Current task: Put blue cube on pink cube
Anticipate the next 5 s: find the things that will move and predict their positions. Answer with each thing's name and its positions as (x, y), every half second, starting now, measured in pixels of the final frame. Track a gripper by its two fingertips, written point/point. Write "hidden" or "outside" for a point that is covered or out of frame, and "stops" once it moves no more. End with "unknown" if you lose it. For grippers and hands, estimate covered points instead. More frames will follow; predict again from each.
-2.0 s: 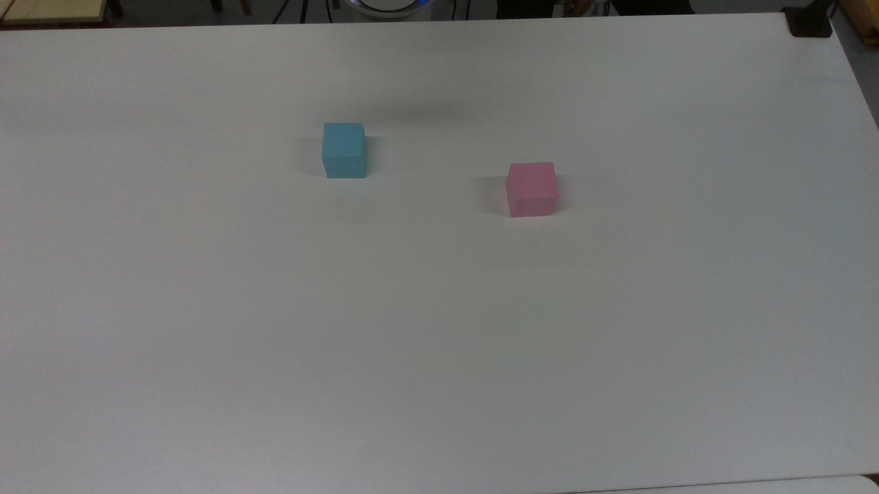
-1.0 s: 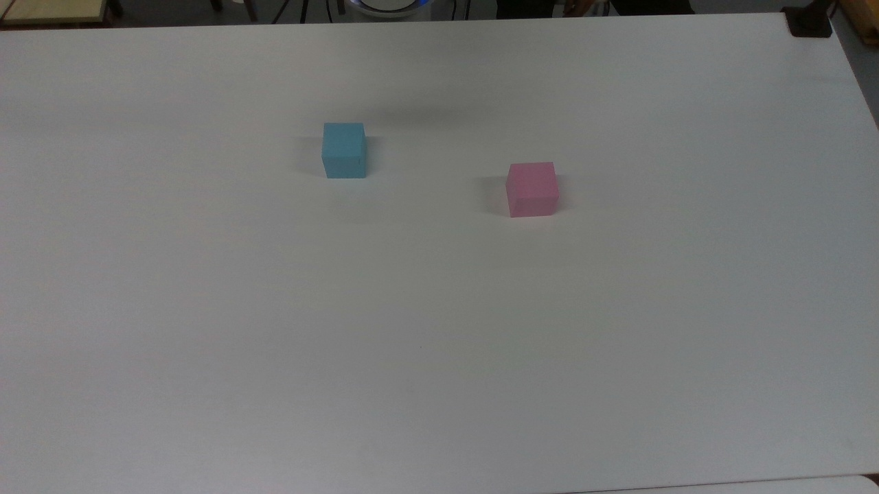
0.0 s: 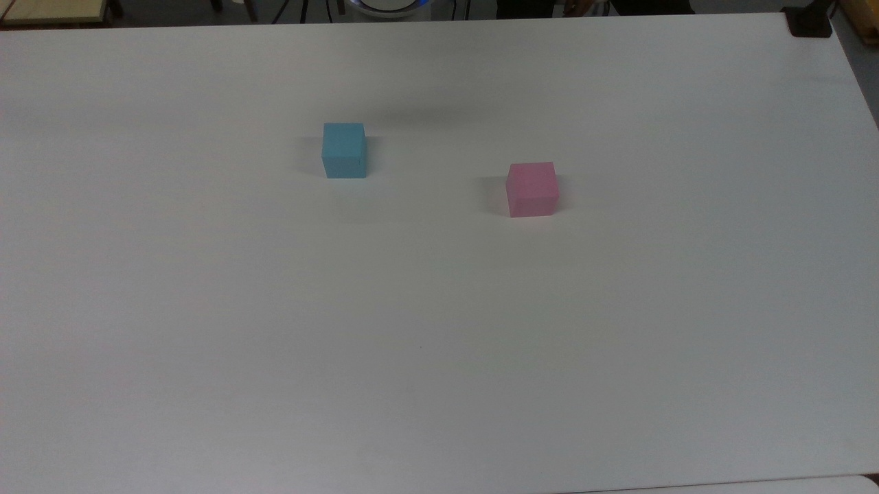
gripper: (256, 17)/(338, 13) (260, 11)/(341, 7) (261, 6)/(342, 1) (259, 5)/(340, 1) outside outside (277, 36)/(347, 31) (288, 74)/(352, 69) (299, 119)/(359, 116) (314, 135)/(371, 132) (339, 155)/(381, 156)

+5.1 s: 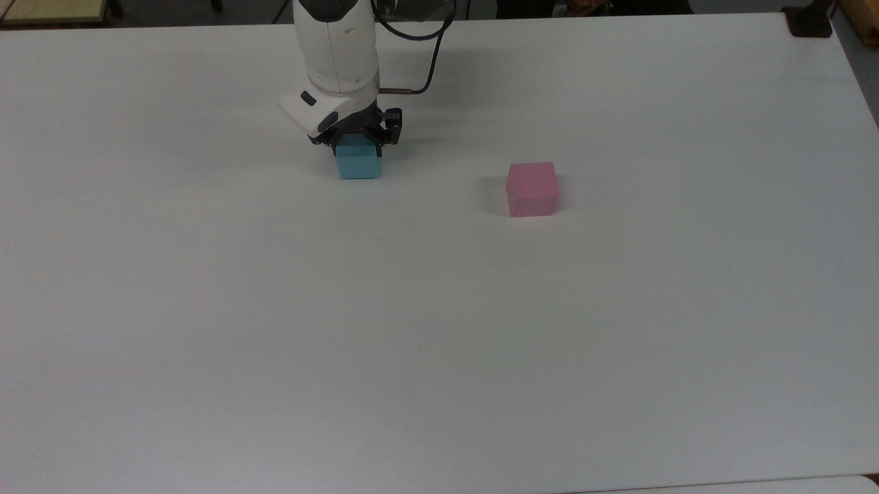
blue cube: (358, 151) (346, 113) (330, 74) (343, 54) (416, 55) (498, 77) (531, 127) (536, 151) (537, 159) stops
gripper: (340, 155)/(379, 156) (329, 123)/(372, 125) (305, 70)/(355, 73) (310, 59)/(361, 60) (392, 59)/(443, 56) (485, 90)/(536, 88) (514, 138)/(561, 137) (514, 161)/(558, 163) (518, 167)/(560, 170) (514, 165)/(574, 169) (488, 144)/(552, 155)

